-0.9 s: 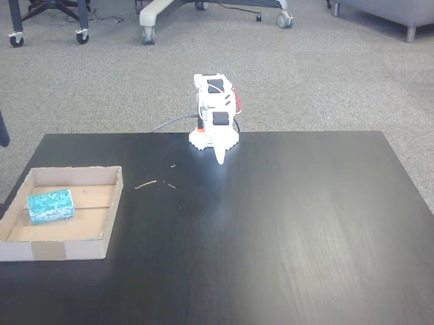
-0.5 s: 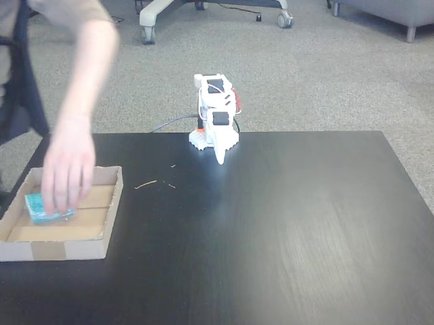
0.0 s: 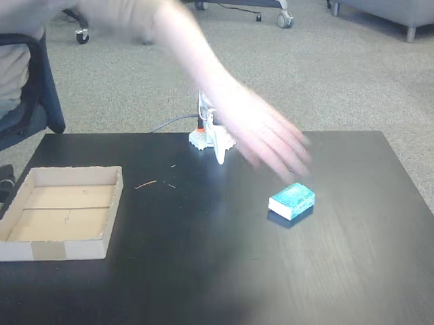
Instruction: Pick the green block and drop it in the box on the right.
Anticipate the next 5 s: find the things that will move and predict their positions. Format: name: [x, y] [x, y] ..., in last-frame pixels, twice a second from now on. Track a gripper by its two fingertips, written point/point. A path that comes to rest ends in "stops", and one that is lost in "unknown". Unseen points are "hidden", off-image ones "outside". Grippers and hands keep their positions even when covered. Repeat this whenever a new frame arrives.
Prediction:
blue-green block: [292, 201] [292, 201] [292, 201] [292, 201] [292, 201] [294, 202] [235, 144] [89, 139] [82, 166] [74, 192] [70, 207]
white robot gripper: [220, 164]/[222, 162] [220, 164]/[222, 162] [222, 164]/[224, 162] [238, 159]/[245, 152] [267, 179]/[293, 176] [285, 194]/[311, 205] [227, 141]/[245, 146] [103, 141]/[88, 139] [148, 150]/[140, 148] [193, 159]/[191, 157] [220, 165]/[222, 162]

